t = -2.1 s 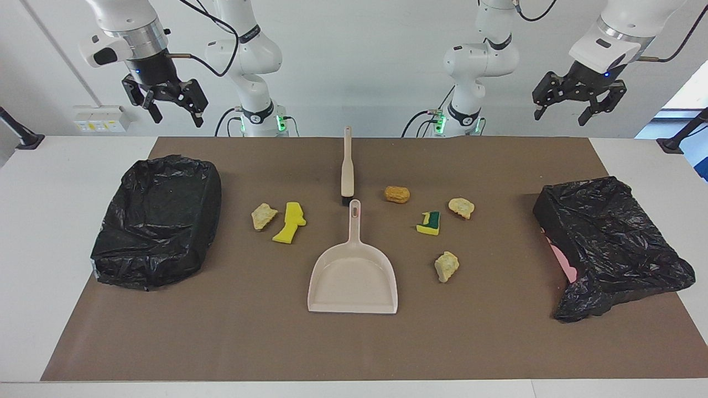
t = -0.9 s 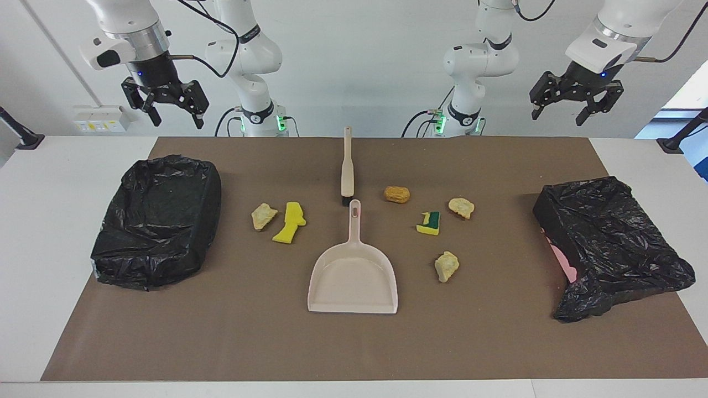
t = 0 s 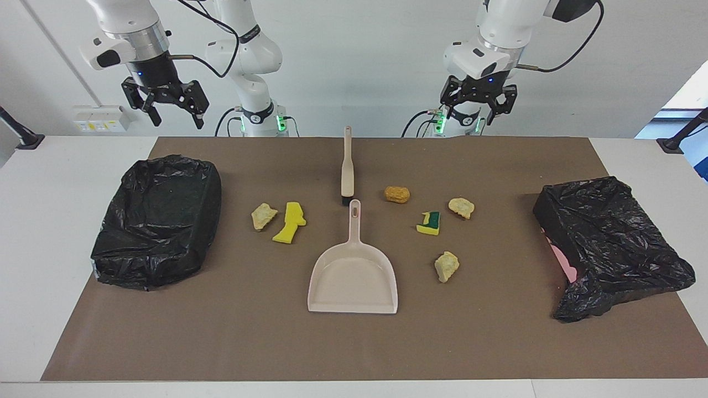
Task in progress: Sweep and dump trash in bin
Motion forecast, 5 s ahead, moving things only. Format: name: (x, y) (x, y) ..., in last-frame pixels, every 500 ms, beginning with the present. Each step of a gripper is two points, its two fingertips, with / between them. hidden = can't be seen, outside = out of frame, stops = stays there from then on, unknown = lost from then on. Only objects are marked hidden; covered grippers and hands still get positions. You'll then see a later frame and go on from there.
beige hand brush: (347, 167) (347, 167) (347, 167) (347, 167) (347, 167) (347, 167) (347, 168) (347, 171) (355, 167) (388, 169) (437, 175)
robot's left gripper: (450, 117)/(487, 122) (401, 123)/(435, 129) (371, 126)/(402, 131) (346, 131)/(373, 135) (336, 136)/(362, 139) (334, 141)/(358, 144) (336, 144)/(355, 146) (350, 145)/(357, 146) (368, 134)/(376, 134) (393, 133)/(400, 131) (421, 146)/(429, 143)
robot's right gripper: (160, 124)/(199, 127) (160, 124)/(199, 127) (160, 124)/(199, 127) (160, 124)/(199, 127) (160, 124)/(199, 127) (160, 124)/(199, 127) (160, 124)/(199, 127) (160, 124)/(199, 126) (160, 124)/(199, 126) (160, 124)/(200, 126) (174, 130)/(213, 132)

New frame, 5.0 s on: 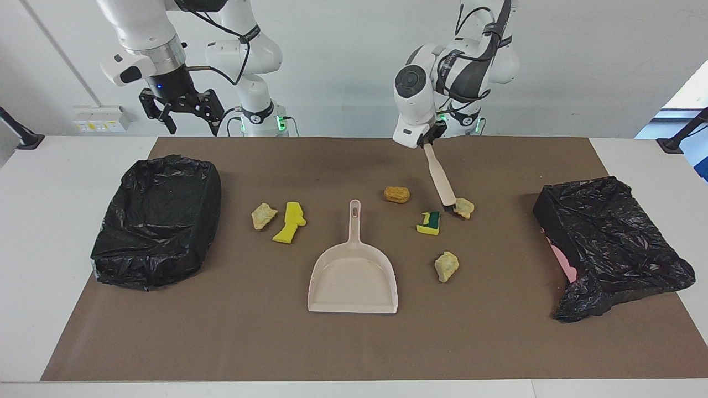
beige hand brush: (439, 176) (455, 181) (472, 186) (467, 194) (448, 198) (445, 199) (463, 205) (480, 226) (491, 247) (457, 233) (430, 211)
beige dustpan: (353, 269) (353, 269) (353, 269) (353, 269) (353, 269) (352, 268) (351, 267) (348, 252) (339, 220) (326, 196) (332, 200)
green and yellow sponge piece: (428, 223) (428, 223) (428, 223) (427, 224) (422, 225) (416, 226) (416, 226) (416, 226) (416, 226) (411, 221) (400, 210)
pale oval bread piece: (461, 207) (461, 207) (461, 207) (453, 206) (433, 206) (425, 207) (427, 207) (427, 207) (427, 207) (424, 204) (416, 197)
pale bread chunk: (446, 266) (446, 266) (446, 266) (446, 266) (446, 266) (446, 266) (446, 266) (446, 266) (446, 266) (427, 253) (401, 233)
robot's left gripper: (423, 146)/(431, 144) (446, 153)/(454, 150) (454, 158)/(461, 154) (447, 165)/(455, 163) (434, 167)/(442, 167) (439, 165)/(447, 165) (460, 169)/(469, 171) (495, 201)/(504, 204) (495, 218)/(504, 222) (469, 199)/(476, 204) (441, 176)/(448, 181)
robot's right gripper: (175, 131)/(214, 133) (229, 169)/(267, 170) (283, 209)/(318, 211) (325, 213)/(356, 215) (333, 219)/(363, 220) (337, 223)/(361, 223) (345, 225)/(356, 224) (312, 197)/(322, 193) (290, 165)/(297, 159) (281, 174)/(286, 166) (292, 184)/(296, 177)

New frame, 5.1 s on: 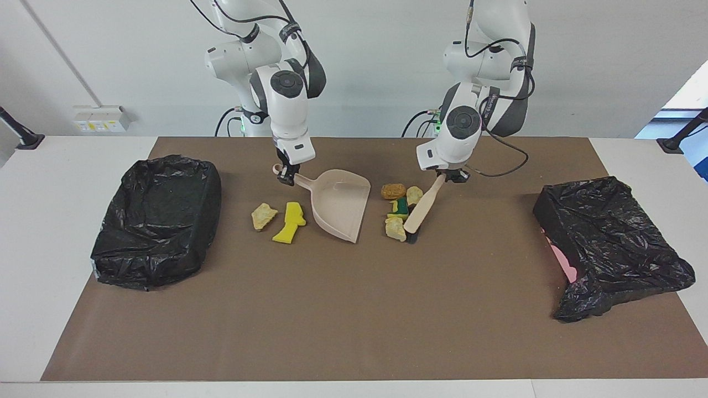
beige hand brush: (425, 207) (424, 206) (365, 180) (369, 173) (395, 160) (401, 153) (391, 155) (373, 169) (364, 175) (368, 171) (374, 160)
beige dustpan: (333, 201) (333, 201) (331, 198) (332, 195) (333, 189) (333, 188) (333, 188) (333, 188) (333, 188) (333, 188) (320, 188)
brown bread roll: (394, 191) (393, 191) (376, 167) (376, 167) (376, 167) (376, 167) (376, 167) (358, 171) (348, 173) (348, 172) (340, 172)
green and yellow sponge piece: (398, 208) (397, 208) (352, 179) (344, 178) (342, 172) (342, 172) (342, 172) (335, 174) (331, 174) (331, 174) (322, 172)
pale oval bread piece: (415, 196) (414, 196) (376, 183) (367, 185) (365, 180) (365, 180) (365, 180) (356, 189) (347, 195) (345, 195) (335, 195)
pale bread chunk: (396, 229) (395, 229) (335, 195) (335, 190) (333, 186) (333, 185) (333, 185) (330, 186) (328, 186) (327, 186) (317, 184)
robot's left gripper: (439, 175)/(446, 179) (414, 169)/(421, 173) (372, 148)/(378, 151) (368, 146)/(376, 148) (378, 129)/(385, 126) (371, 132)/(377, 128) (350, 150)/(355, 147) (335, 155)/(342, 154) (342, 147)/(349, 146) (362, 131)/(370, 131) (361, 123)/(369, 123)
robot's right gripper: (291, 186)/(294, 178) (289, 187)/(293, 179) (290, 188)/(293, 180) (291, 188)/(293, 180) (291, 189)/(291, 181) (291, 190)/(291, 181) (290, 191)/(290, 183) (290, 191)/(290, 183) (290, 191)/(290, 183) (282, 188)/(283, 180) (250, 180)/(252, 171)

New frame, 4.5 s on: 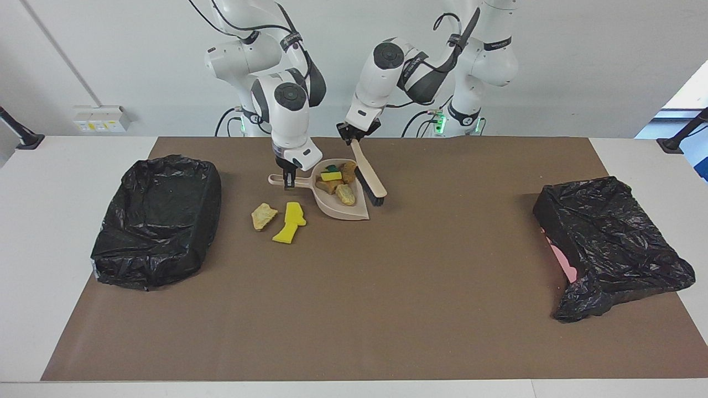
beige hand brush: (368, 171) (374, 160) (369, 153) (365, 148) stops
beige dustpan: (333, 188) (320, 188) (234, 185) (156, 190) (122, 197) (115, 192) (115, 191) (125, 188) (138, 182) (228, 178) (296, 183)
brown bread roll: (348, 172) (340, 172) (262, 170) (189, 176) (159, 183) (180, 182) (195, 184) stops
green and yellow sponge piece: (331, 174) (321, 172) (240, 167) (165, 170) (137, 177) (158, 172) (172, 174) stops
pale oval bread piece: (345, 195) (335, 195) (245, 191) (163, 195) (140, 203) (158, 197) (162, 191) (163, 188) (169, 187) stops
pale bread chunk: (327, 186) (317, 184) (233, 179) (155, 182) (127, 191) (138, 185) (165, 193) (179, 200) stops
robot's left gripper: (362, 131)/(370, 130) (362, 123)/(369, 123) (358, 124)/(365, 123) (348, 133)/(368, 131) (359, 146)/(387, 147) (418, 136)/(453, 139) (507, 119)/(547, 121) (524, 129)/(565, 132) (537, 125)/(578, 129) (540, 122)/(581, 126) (543, 120)/(585, 124)
robot's right gripper: (282, 188)/(282, 180) (248, 179)/(250, 170) (169, 166)/(174, 157) (89, 166)/(99, 158) (54, 179)/(62, 170) (51, 188)/(52, 177) (48, 193)/(46, 182) (63, 179)/(62, 168) (96, 157)/(99, 146) (185, 137)/(191, 128) (255, 133)/(267, 129)

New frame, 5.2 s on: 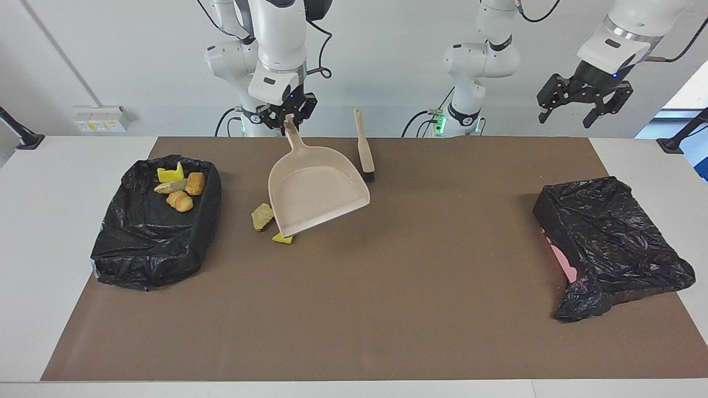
beige dustpan: (315, 186) (339, 205) (368, 237) (381, 261) (377, 264) stops
robot's left gripper: (545, 120)/(586, 124) (546, 120)/(587, 124) (546, 120)/(587, 124) (543, 120)/(585, 124) (538, 119)/(580, 123) (501, 131)/(543, 138) (430, 173)/(467, 181) (385, 210)/(418, 212) (368, 217)/(399, 218) (357, 217)/(387, 218) (368, 222)/(381, 222)
robot's right gripper: (281, 134)/(293, 130) (340, 163)/(352, 162) (369, 205)/(381, 204) (370, 215)/(381, 214) (364, 219)/(383, 218) (331, 197)/(365, 197) (320, 137)/(352, 137) (326, 119)/(354, 117) (349, 131)/(374, 129) stops

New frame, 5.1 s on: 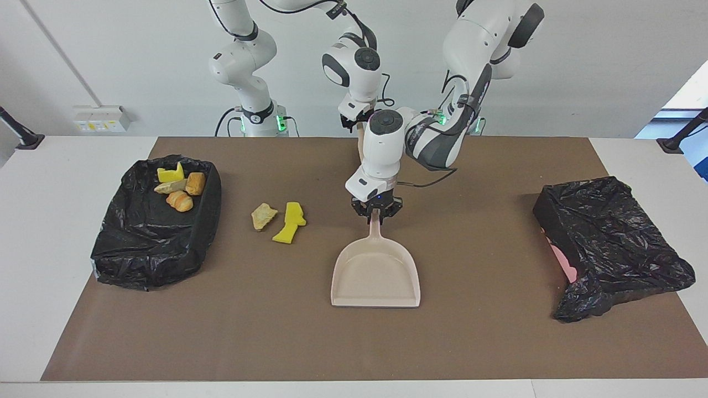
beige hand brush: (364, 148) (364, 149) (364, 149) (334, 143) (273, 163) (247, 189) (246, 207) (283, 213) (322, 210) (333, 204) (312, 191)
beige dustpan: (375, 264) (375, 262) (374, 254) (372, 231) (369, 219) (365, 214) stops
pale bread chunk: (263, 216) (263, 216) (263, 216) (263, 216) (263, 216) (263, 216) (266, 216) (299, 216) (338, 211) (349, 209) (342, 209)
yellow sponge piece: (294, 213) (294, 213) (294, 213) (294, 213) (294, 213) (294, 213) (294, 213) (320, 209) (353, 202) (365, 199) (366, 198)
yellow sponge wedge: (285, 233) (285, 233) (285, 233) (285, 233) (285, 233) (285, 233) (285, 233) (311, 233) (345, 232) (358, 230) (359, 228)
robot's left gripper: (370, 223)/(380, 223) (377, 216)/(388, 217) (398, 204)/(407, 208) (409, 200)/(414, 208) (407, 195)/(410, 203) (403, 189)/(406, 198) stops
robot's right gripper: (351, 131)/(370, 130) (358, 132)/(365, 131) (356, 131)/(363, 130) (330, 121)/(338, 121) (280, 133)/(288, 134) (239, 164)/(247, 165) (245, 182)/(253, 182) (282, 188)/(290, 188) (326, 183)/(333, 181) (326, 177)/(333, 174) (302, 159)/(310, 158)

